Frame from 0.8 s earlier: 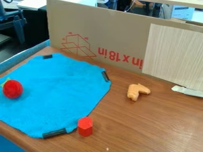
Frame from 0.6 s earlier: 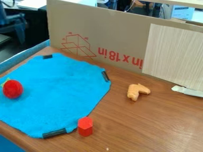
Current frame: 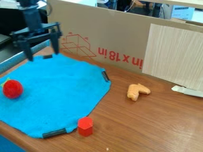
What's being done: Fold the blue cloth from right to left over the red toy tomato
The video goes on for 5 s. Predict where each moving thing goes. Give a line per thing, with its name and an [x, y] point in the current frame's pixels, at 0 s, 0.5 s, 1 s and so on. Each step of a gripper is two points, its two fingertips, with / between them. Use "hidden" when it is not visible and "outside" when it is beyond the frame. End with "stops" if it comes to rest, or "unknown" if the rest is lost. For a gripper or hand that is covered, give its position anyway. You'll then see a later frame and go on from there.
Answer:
blue cloth: [49, 93] [49, 93] [49, 93] [49, 93] [49, 93] [49, 93] [51, 92] [52, 91] [52, 91] [44, 94] [38, 93]
red toy tomato: [12, 89] [12, 89] [12, 89] [12, 89] [12, 89] [12, 89] [14, 89] [16, 88] [18, 88] stops
black robot gripper: [31, 61]/[57, 54] [58, 61]/[83, 56] [76, 64]/[98, 59] [87, 69]/[108, 64] [93, 76]/[113, 72] [98, 82]/[118, 79] [101, 81]/[115, 79] [101, 72]/[110, 70] [99, 63]/[104, 61] [70, 60]/[75, 58] [43, 53]/[48, 51]

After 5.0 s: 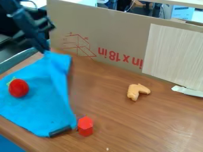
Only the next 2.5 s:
blue cloth: [38, 93] [31, 91] [24, 89] [21, 90] [19, 94] [18, 97]

